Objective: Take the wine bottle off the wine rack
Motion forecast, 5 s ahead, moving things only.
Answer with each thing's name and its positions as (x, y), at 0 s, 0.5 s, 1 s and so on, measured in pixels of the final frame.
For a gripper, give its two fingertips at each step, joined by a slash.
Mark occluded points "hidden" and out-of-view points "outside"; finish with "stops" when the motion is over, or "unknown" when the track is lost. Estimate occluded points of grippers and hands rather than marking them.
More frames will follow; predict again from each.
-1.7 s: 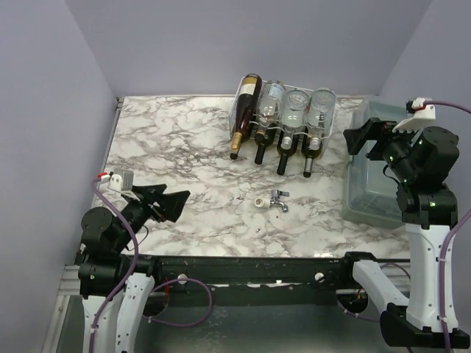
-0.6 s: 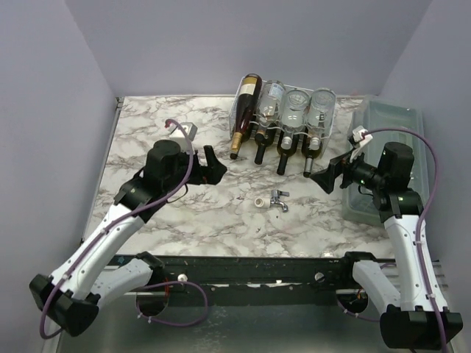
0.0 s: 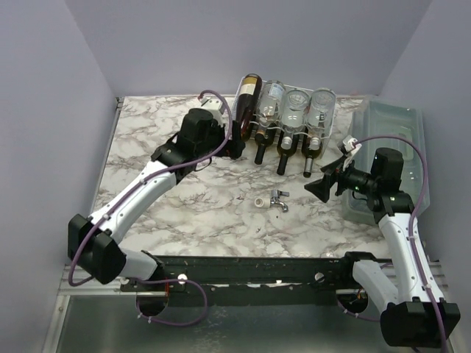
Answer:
red wine bottle with gold foil: (245, 109) (245, 109) (245, 109) (245, 109) (245, 109) (244, 110) (243, 113) (240, 116) (239, 118) stops
robot's left gripper: (219, 140)/(244, 144) (231, 130)/(251, 134) (231, 134)/(246, 136) (235, 134)/(246, 134) (237, 139)/(247, 139) (239, 139)/(245, 139) (235, 142)/(242, 143) (232, 145)/(239, 146) (229, 144)/(236, 144) (227, 142)/(235, 143) (225, 139)/(233, 140)

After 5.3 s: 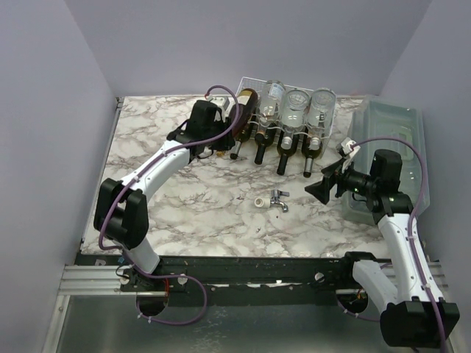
robot's right gripper: (305, 187)/(320, 171) (265, 153)/(274, 141) (233, 111)/(251, 120) (233, 106)/(249, 119) (228, 112)/(246, 126) (226, 116)/(244, 130) (227, 117)/(242, 131) stops

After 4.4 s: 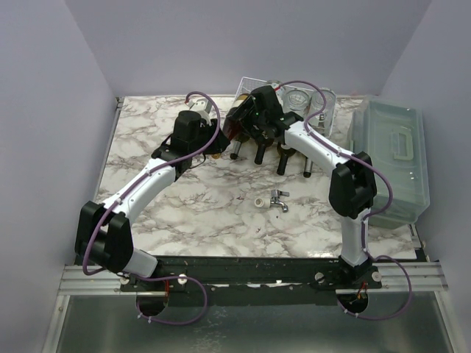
red wine bottle with gold foil: (233, 124) (232, 124) (232, 125) (232, 125) (232, 125) (232, 125) (232, 125) (231, 126) (229, 128) (227, 130) (224, 134)
robot's left gripper: (221, 140)/(228, 140) (222, 141)/(229, 141) (223, 142)/(230, 142) (223, 143)/(229, 143) (223, 143)/(229, 142) (223, 142)/(230, 142) (223, 142)/(230, 142) (223, 143)/(229, 142) (221, 144)/(228, 143) (219, 147)/(226, 146) (217, 151)/(223, 150)
robot's right gripper: (228, 118)/(240, 130) (228, 119)/(241, 131) (228, 119)/(241, 131) (228, 120)/(240, 131) (225, 120)/(240, 132) (223, 123)/(237, 134) (223, 123)/(237, 134) (222, 123)/(236, 135) (220, 125)/(234, 136) (218, 127)/(233, 138) (216, 131)/(231, 141)

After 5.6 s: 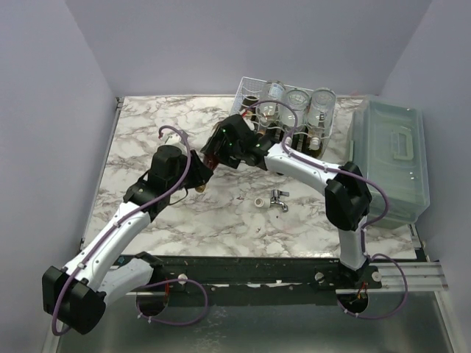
red wine bottle with gold foil: (213, 153) (206, 168) (203, 179) (202, 185) (203, 184) (204, 181) (204, 178) (204, 177) stops
robot's left gripper: (206, 173)/(213, 171) (198, 188)/(205, 186) (192, 194)/(205, 191) (188, 184)/(208, 181) (174, 192)/(197, 192) (180, 194)/(201, 215) (189, 200)/(202, 227) (194, 201)/(201, 225) (198, 203)/(202, 220) (199, 200)/(201, 209) (197, 195)/(199, 203)
robot's right gripper: (202, 152)/(218, 161) (193, 169)/(209, 176) (188, 178)/(205, 185) (192, 187)/(208, 192) (193, 185)/(209, 191) (194, 181)/(209, 189) (195, 178)/(209, 187) (195, 177)/(210, 186) (195, 177)/(209, 186) (195, 175)/(208, 185) (193, 172)/(206, 183)

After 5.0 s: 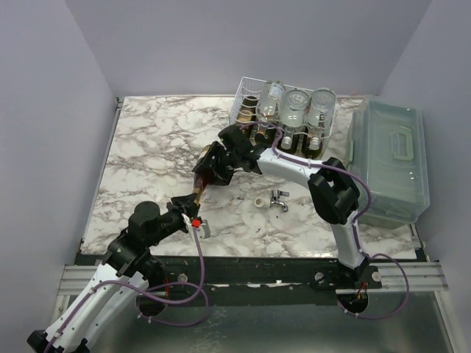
red wine bottle with gold foil: (203, 174) (200, 174) (197, 171) (194, 166) (191, 160) (188, 149) (185, 142) (184, 135) stops
robot's left gripper: (197, 196)/(200, 204) (194, 192)/(196, 200) (192, 186)/(194, 194) (190, 182)/(193, 190) (181, 168)/(186, 176) (175, 137)/(181, 143) (174, 119)/(181, 124) (174, 103)/(181, 106) (170, 98)/(179, 100) (160, 87)/(187, 92) (157, 119)/(182, 117)
robot's right gripper: (193, 172)/(207, 183) (190, 172)/(203, 185) (188, 164)/(203, 180) (185, 145)/(199, 162) (196, 129)/(211, 143) (213, 120)/(228, 129) (221, 133)/(238, 134) (230, 142)/(248, 139) (233, 143)/(251, 139) (240, 140)/(258, 135) (271, 173)/(278, 151)

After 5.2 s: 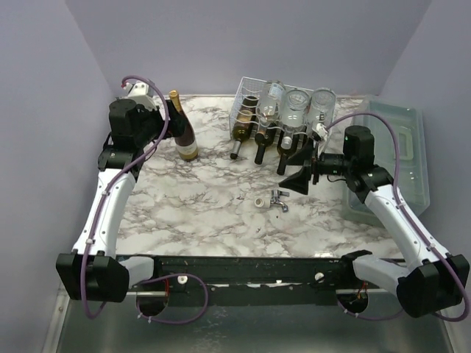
red wine bottle with gold foil: (184, 132) (184, 132) (183, 131) (160, 117) (155, 111) (183, 106) (214, 99) (208, 98) stops
robot's left gripper: (163, 119)/(186, 119) (167, 106)/(187, 108) (174, 104)/(180, 105) (146, 86)/(153, 86) (139, 84)/(147, 84) (178, 77)/(185, 78) (208, 72)/(215, 74) (202, 71)/(209, 73) (188, 49)/(211, 52) (158, 72)/(182, 70) (158, 133)/(180, 132)
robot's right gripper: (279, 184)/(284, 163) (281, 188)/(284, 167) (281, 189)/(284, 168) (281, 191)/(284, 171) (282, 193)/(283, 173) (282, 193)/(283, 173) (282, 193)/(283, 173) (282, 193)/(283, 173) (282, 193)/(284, 173) (284, 191)/(287, 169) (282, 166)/(290, 145)

